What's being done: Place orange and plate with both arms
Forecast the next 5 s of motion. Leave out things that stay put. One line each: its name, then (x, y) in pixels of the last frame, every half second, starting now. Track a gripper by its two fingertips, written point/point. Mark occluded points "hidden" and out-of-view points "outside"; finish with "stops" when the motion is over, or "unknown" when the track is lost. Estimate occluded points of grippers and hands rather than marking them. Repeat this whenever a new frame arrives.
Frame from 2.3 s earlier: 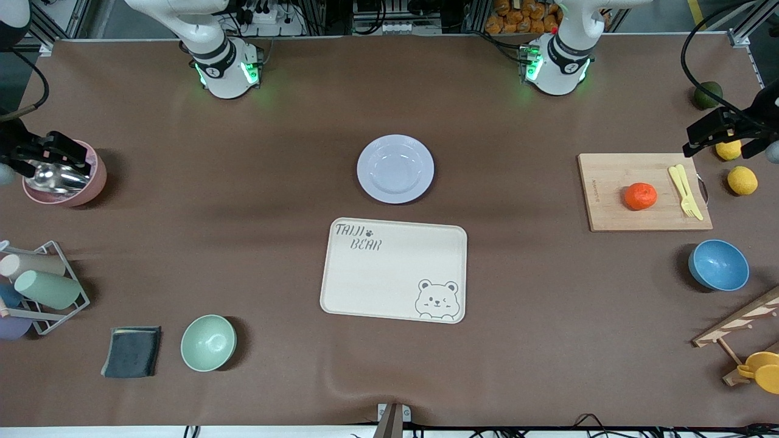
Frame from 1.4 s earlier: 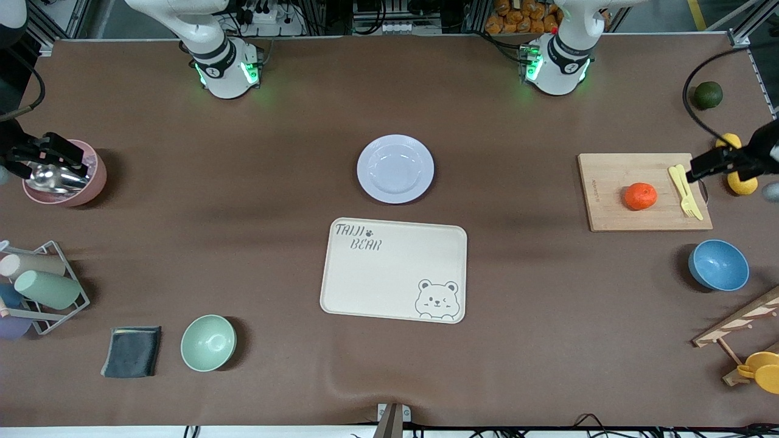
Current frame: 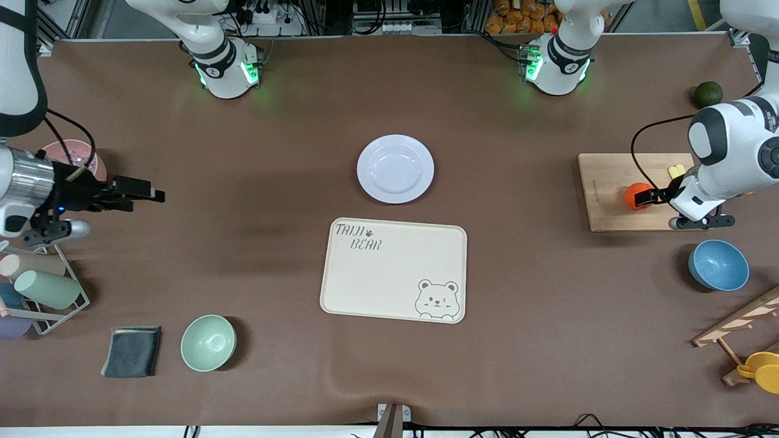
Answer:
orange fruit: (640, 196) (640, 196) (640, 196) (640, 196) (605, 200) (566, 205) (503, 195) (431, 178) (397, 171) stops
robot's left gripper: (638, 204)/(671, 202) (633, 203)/(665, 200) (626, 199)/(657, 197) (628, 199)/(650, 197) (627, 206)/(650, 205) (570, 215)/(595, 213) (479, 195)/(504, 189) (415, 178)/(437, 168) (383, 172)/(402, 160) (382, 181)/(406, 165) (420, 203)/(448, 183)
robot's right gripper: (134, 207)/(163, 198) (159, 202)/(184, 194) (192, 207)/(212, 200) (208, 211)/(227, 206) (217, 211)/(234, 207) (227, 213)/(241, 208) (240, 213)/(255, 209) (269, 218)/(285, 213) (271, 223)/(287, 217) (289, 219)/(301, 213) (304, 213)/(315, 207)

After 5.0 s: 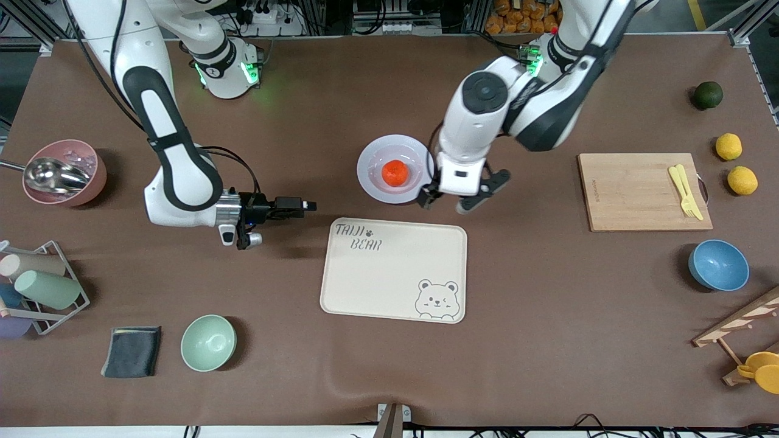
orange fruit: (394, 173) (394, 173) (394, 173) (394, 173) (394, 173) (396, 174) (400, 177) (409, 180) (418, 183) (409, 216) (399, 252)
white round plate: (396, 169) (396, 169) (396, 169) (396, 169) (396, 169) (397, 169) (401, 170) (407, 171) (414, 172) (405, 204) (397, 239)
robot's left gripper: (429, 206)/(456, 185) (524, 220)/(562, 202) (609, 208)/(654, 194) (661, 176)/(711, 170) (663, 164)/(713, 158) stops
robot's right gripper: (306, 213)/(317, 206) (331, 202)/(342, 195) (337, 197)/(347, 190) (353, 190)/(363, 183) (357, 189)/(367, 183) (366, 186)/(371, 181) (369, 186)/(370, 185) (376, 188)/(376, 187) (384, 183)/(384, 182) (360, 213)/(360, 213) (360, 250)/(360, 250)

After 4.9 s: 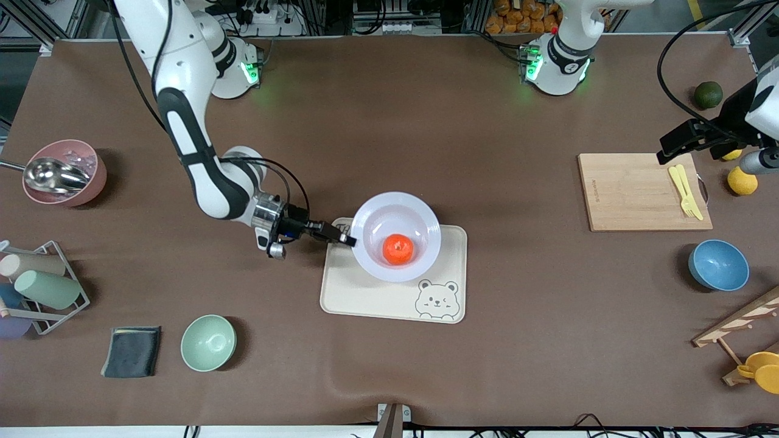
orange fruit: (398, 249) (404, 263) (407, 270) stops
white round plate: (396, 236) (401, 251) (404, 259) stops
robot's right gripper: (357, 242)/(357, 242) (366, 264)/(366, 264) (370, 265)/(370, 265) (364, 269)/(370, 266) (352, 270)/(359, 269) (329, 272)/(338, 270) (264, 268)/(272, 267) (190, 265)/(208, 262) (112, 255)/(146, 249) (52, 241)/(96, 238) (38, 219)/(84, 217)

